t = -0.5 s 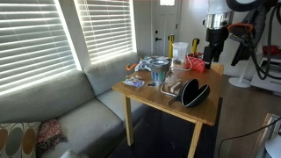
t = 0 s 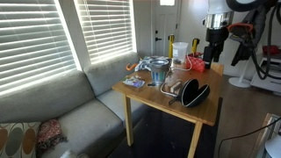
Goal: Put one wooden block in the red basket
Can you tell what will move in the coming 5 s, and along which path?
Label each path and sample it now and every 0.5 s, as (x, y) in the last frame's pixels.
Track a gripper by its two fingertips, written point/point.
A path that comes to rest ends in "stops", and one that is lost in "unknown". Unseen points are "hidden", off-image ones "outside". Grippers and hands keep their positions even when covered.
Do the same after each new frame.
light wooden block: (176, 85) (176, 85) (176, 85) (176, 85) (176, 85) (176, 85) (177, 84) (182, 77) (192, 61) (203, 46) (208, 47)
gripper: (216, 62)/(208, 68) (208, 62)/(204, 69) (192, 63)/(194, 71) (183, 71)/(190, 78) (180, 74)/(185, 79) (178, 78)/(182, 82) (178, 81)/(179, 82) (188, 77)/(190, 78) (200, 57)/(200, 58) (210, 44)/(210, 45) (214, 47)/(213, 48)

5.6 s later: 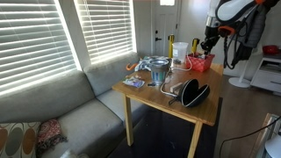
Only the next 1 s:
gripper: (208, 53)/(206, 54) (207, 54)/(203, 56) (205, 45)/(197, 50)

